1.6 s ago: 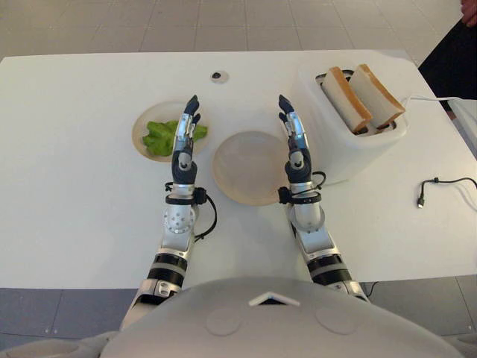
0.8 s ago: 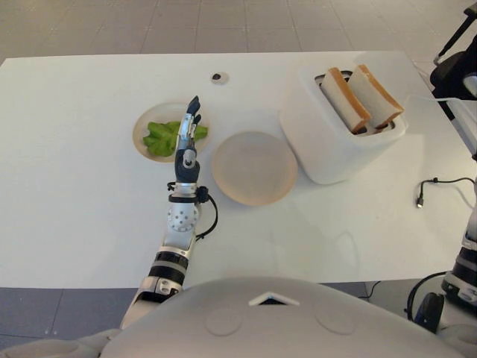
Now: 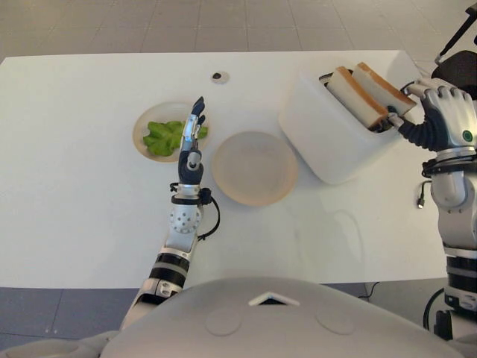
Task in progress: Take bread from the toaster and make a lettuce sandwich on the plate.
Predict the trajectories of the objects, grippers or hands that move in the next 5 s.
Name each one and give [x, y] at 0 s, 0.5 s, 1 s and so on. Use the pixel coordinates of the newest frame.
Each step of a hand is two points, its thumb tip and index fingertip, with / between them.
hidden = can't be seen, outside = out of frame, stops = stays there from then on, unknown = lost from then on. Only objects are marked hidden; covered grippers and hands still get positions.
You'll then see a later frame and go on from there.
white bread slice: [382, 92] [333, 123] [283, 153] [252, 170] stops
green lettuce leaf: [171, 137] [171, 137] [171, 137] [171, 137] [168, 140] [182, 153] [225, 177] [248, 185] [237, 172] [227, 165] [227, 165]
left robot hand: [194, 161]/[202, 97] [193, 158]/[187, 104] [192, 155]/[173, 112] [189, 153]/[164, 119] [175, 146]/[161, 123] [176, 145]/[176, 128] [217, 172]/[224, 141] [237, 178]/[249, 140] [224, 153]/[224, 112] [214, 140]/[196, 91] [223, 169]/[218, 121]
right robot hand: [389, 111]/[403, 90] [343, 129]/[352, 111] [297, 148]/[301, 131] [269, 160]/[270, 132] [265, 165]/[264, 115] [275, 164]/[277, 104] [311, 144]/[323, 74] [355, 124]/[378, 50] [377, 112]/[407, 44] [351, 117]/[374, 50] [345, 118]/[367, 52]

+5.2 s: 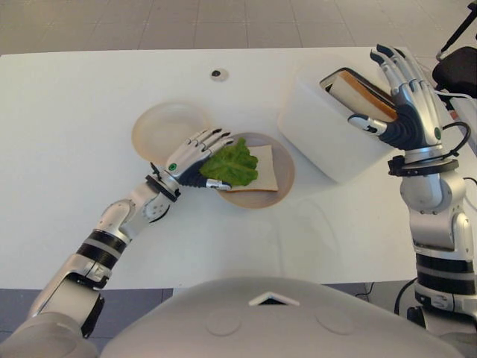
white bread slice: [250, 169] [249, 169] [248, 169] [248, 169] [248, 169] [248, 169] [248, 169] [248, 168] [247, 165] [244, 162] [243, 155]
white bread slice: [363, 102] [363, 102] [362, 103] [358, 105] [357, 105] [369, 74] [325, 79] [251, 150] [249, 160] [247, 159] [246, 153]
green lettuce leaf: [227, 165] [230, 160] [234, 158] [244, 163] [253, 168] [253, 168] [253, 168] [253, 167] [254, 165] [253, 161] [252, 153]
grey-beige plate: [252, 170] [252, 170] [251, 169] [250, 169] [250, 169] [250, 169] [250, 169] [250, 169] [249, 166] [247, 164] [245, 156]
white toaster: [348, 121] [348, 121] [348, 121] [346, 121] [345, 121] [349, 121] [354, 121] [356, 119] stops
left robot hand: [231, 186]/[233, 140] [239, 167]/[244, 134] [244, 152]/[250, 125] [236, 157]/[235, 104] [224, 159]/[218, 84] [201, 147]/[188, 75] [197, 150]/[181, 80] [216, 178]/[211, 114] [242, 211]/[257, 164] [242, 196]/[250, 164] [241, 202]/[245, 183]
right robot hand: [348, 119]/[370, 53] [342, 121]/[362, 56] [340, 122]/[358, 61] [353, 116]/[372, 70] [366, 111]/[385, 81] [380, 91]/[400, 67] [343, 88]/[363, 67] [265, 142]/[272, 127] [278, 126]/[277, 100] [280, 151]/[274, 121] [258, 202]/[253, 185]

